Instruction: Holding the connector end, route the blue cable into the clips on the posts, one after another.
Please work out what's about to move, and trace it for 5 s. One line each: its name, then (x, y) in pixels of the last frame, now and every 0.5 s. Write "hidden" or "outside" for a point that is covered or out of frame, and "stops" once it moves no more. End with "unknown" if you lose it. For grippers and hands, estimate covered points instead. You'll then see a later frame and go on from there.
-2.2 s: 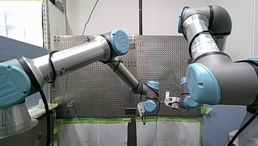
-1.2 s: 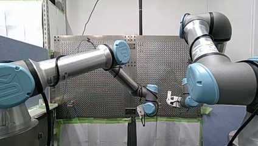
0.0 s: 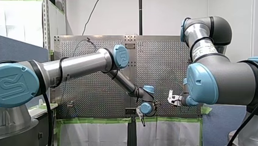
robot's left gripper: (155, 106) (154, 104) (151, 104) (149, 101) (147, 100) (145, 100) (150, 101) (150, 104) (149, 113) (151, 108) (157, 106)

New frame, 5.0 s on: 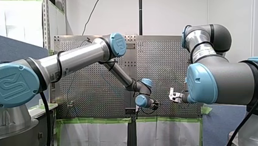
robot's left gripper: (157, 106) (159, 105) (160, 104) (158, 105) (158, 105) (156, 101) (151, 91) (147, 90) (143, 86) (137, 81) (132, 73)

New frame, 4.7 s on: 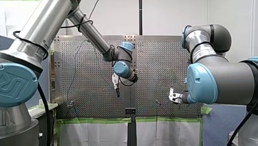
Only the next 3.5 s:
blue cable: (111, 81) (112, 80) (113, 78) stops
robot's left gripper: (135, 78) (130, 71) (126, 64) (122, 58) stops
robot's right gripper: (174, 100) (177, 100) (179, 94) (180, 83) stops

